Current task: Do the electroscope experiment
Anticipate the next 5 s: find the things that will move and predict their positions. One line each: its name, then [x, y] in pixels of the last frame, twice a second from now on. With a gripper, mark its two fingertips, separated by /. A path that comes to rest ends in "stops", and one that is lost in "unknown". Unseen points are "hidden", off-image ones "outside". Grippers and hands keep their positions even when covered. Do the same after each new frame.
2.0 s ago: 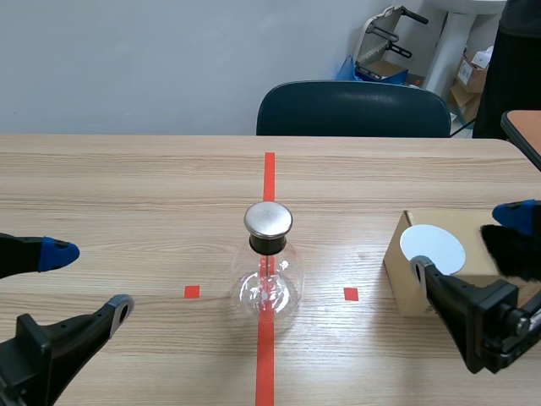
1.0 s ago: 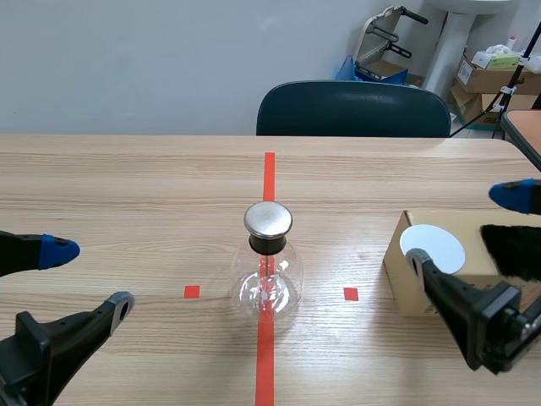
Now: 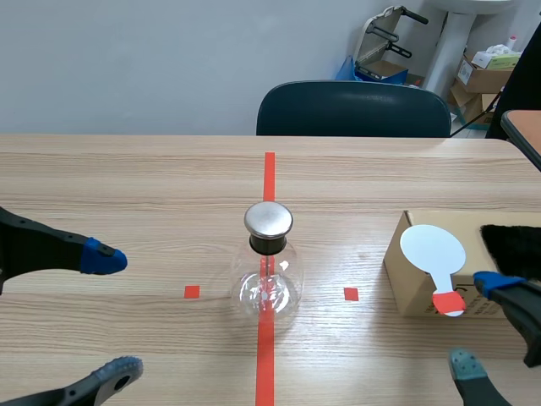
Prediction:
robot's left gripper: [128, 279]/[141, 364] [126, 282]/[123, 380] stops
robot's right gripper: [452, 352]/[481, 283] [436, 315]/[463, 254] [436, 309]/[464, 249] [433, 303]/[449, 266] [441, 288]/[441, 287] stops

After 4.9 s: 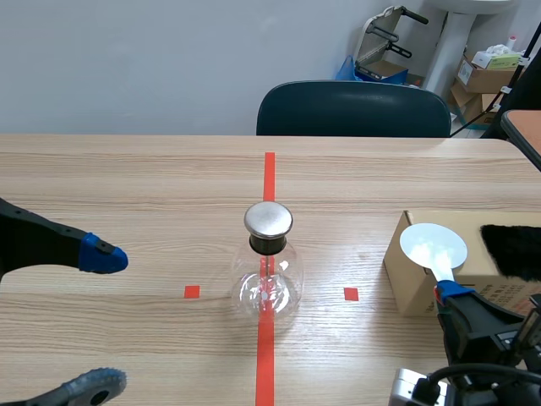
white plastic paddle: [436, 260] [438, 243] [440, 227] [417, 198] [394, 173] [392, 178] [390, 183] stops
robot's left gripper: [126, 279]/[123, 378] [126, 279]/[123, 378] [125, 276]/[124, 372] [125, 267]/[126, 270] [180, 321]/[180, 321] [200, 309]/[200, 309] [219, 301]/[219, 301] [227, 290]/[227, 290] stops
robot's right gripper: [441, 288]/[441, 287] [441, 288]/[441, 287] [442, 285]/[442, 284] [409, 224]/[409, 223] [387, 200]/[388, 199] [381, 214]/[382, 213] stops

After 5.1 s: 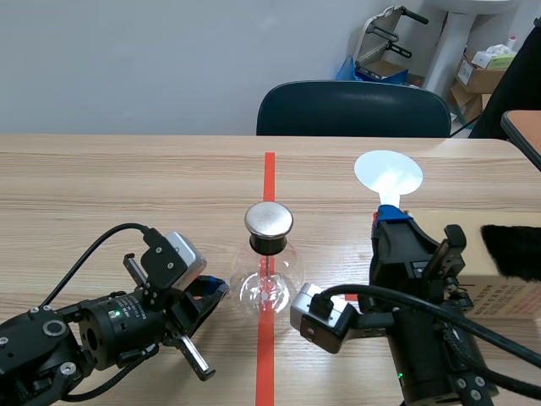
white plastic paddle: [389, 185] [389, 185] [390, 186] [389, 186] [377, 188] [316, 197] [299, 204] [312, 202] [336, 201] [386, 204] [340, 210]
robot's left gripper: [228, 293]/[228, 293] [228, 293]/[228, 293] [228, 293]/[228, 293] [226, 298]/[226, 298] [226, 298]/[226, 298] [226, 296]/[226, 296] [229, 305]/[229, 305] [229, 300]/[229, 300] stops
robot's right gripper: [380, 214]/[381, 213] [380, 214]/[381, 213] [381, 215]/[382, 214] [380, 215]/[381, 214] [380, 215]/[381, 214] [319, 227]/[320, 226] [276, 249]/[276, 248] [277, 248]/[277, 247] [341, 230]/[342, 229] [385, 231]/[386, 230] [337, 240]/[338, 239]

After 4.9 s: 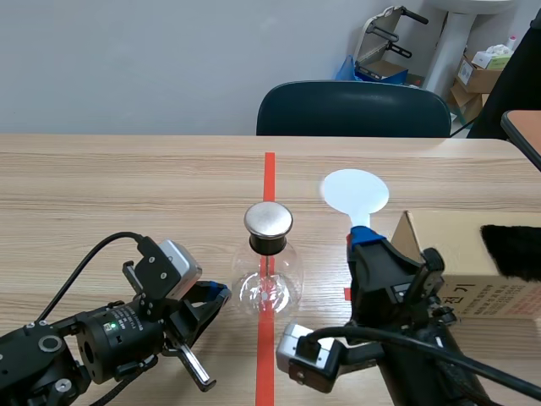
white plastic paddle: [356, 206] [287, 226] [270, 234] [284, 227] [350, 211] [356, 211] [357, 211] [357, 211] [357, 211] [356, 210] [391, 192]
robot's left gripper: [230, 297]/[230, 297] [230, 297]/[230, 297] [231, 296]/[231, 296] [231, 295]/[231, 295] [229, 291]/[229, 291] [229, 299]/[229, 299] [214, 291]/[214, 291] [214, 291]/[214, 291] [214, 291]/[214, 291] [214, 291]/[214, 291] [176, 278]/[176, 278]
robot's right gripper: [353, 236]/[353, 235] [289, 261]/[289, 260] [278, 267]/[278, 266] [293, 258]/[293, 257] [349, 239]/[350, 238] [355, 238]/[356, 237] [355, 238]/[356, 237] [355, 238]/[356, 237] [355, 238]/[356, 237] [354, 238]/[354, 237] [391, 217]/[392, 216]

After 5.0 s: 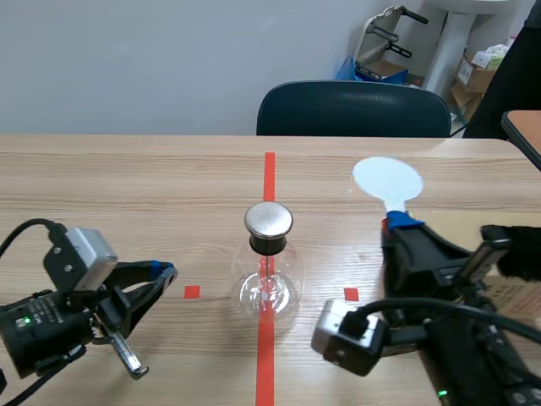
white plastic paddle: [391, 192] [515, 126] [538, 178] [536, 237] [538, 256] [539, 263] [539, 265] hidden hidden hidden hidden
robot's left gripper: [176, 278]/[176, 278] [144, 348]/[144, 348] [139, 383]/[139, 383] [119, 371]/[119, 371] [116, 340]/outside [116, 330]/outside stops
robot's right gripper: [391, 217]/[392, 216] outside outside outside outside [539, 317]/[539, 316] [537, 318]/[538, 317] outside outside outside outside

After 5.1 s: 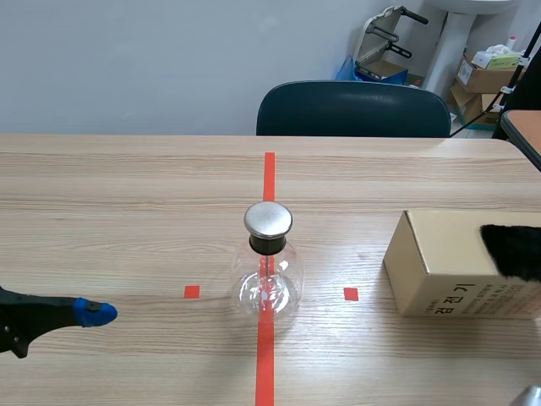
robot's left gripper: [116, 330]/outside [116, 330]/outside [118, 332]/outside [118, 332]/outside [118, 332]/outside [118, 332]/outside [118, 332]/outside [118, 332]/outside [118, 331]/outside [118, 331]/outside [146, 335]/[159, 398]

